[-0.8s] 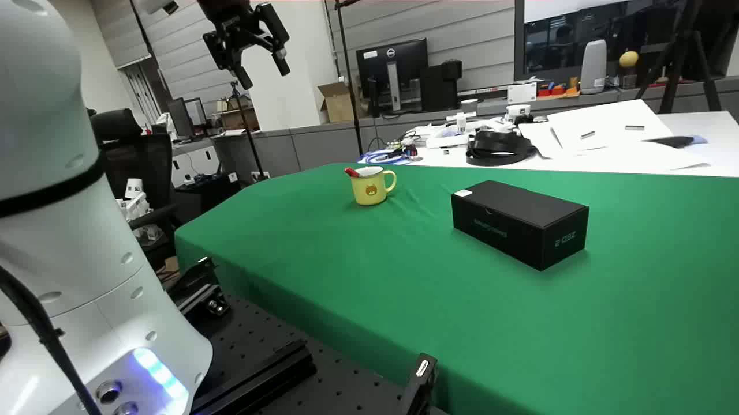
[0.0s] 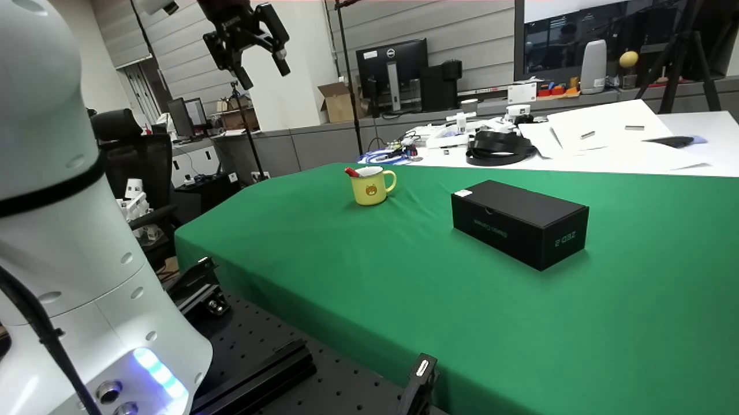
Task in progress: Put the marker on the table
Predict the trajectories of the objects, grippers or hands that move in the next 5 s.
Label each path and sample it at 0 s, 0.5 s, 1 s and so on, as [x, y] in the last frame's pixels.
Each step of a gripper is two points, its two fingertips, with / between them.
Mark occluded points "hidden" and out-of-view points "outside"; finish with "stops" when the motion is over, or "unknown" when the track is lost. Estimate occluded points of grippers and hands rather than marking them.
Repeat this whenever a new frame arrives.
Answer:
gripper: [285, 73]/[251, 86] [316, 77]/[281, 88] [359, 93]/[329, 98] [368, 110]/[346, 109] [356, 131]/[345, 122] [350, 144]/[350, 129] [346, 160]/[353, 145] [343, 172]/[353, 157] [344, 178]/[354, 163] [347, 178]/[354, 168] [347, 175]/[349, 171]

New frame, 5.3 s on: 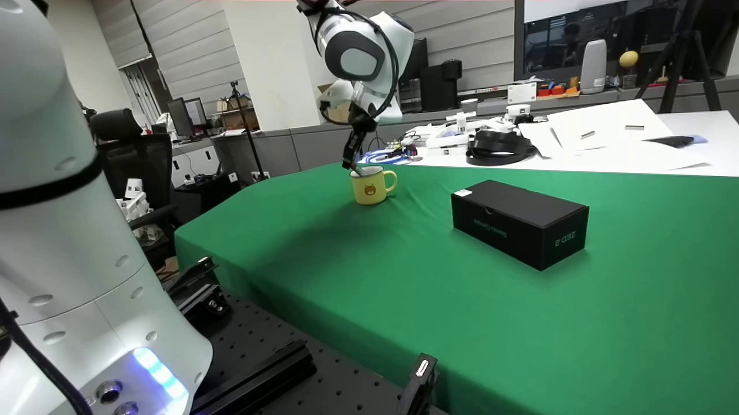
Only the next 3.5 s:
red-capped marker: [363, 176] [348, 146] [327, 129] [311, 143] [309, 170] [314, 199] stops
gripper: [347, 168]/[349, 164] [334, 139]/[336, 135] [309, 124]/[308, 121] [293, 146]/[289, 144] [303, 175]/[298, 175] [308, 204]/[303, 204] [311, 193]/[296, 194] [307, 158]/[283, 158]

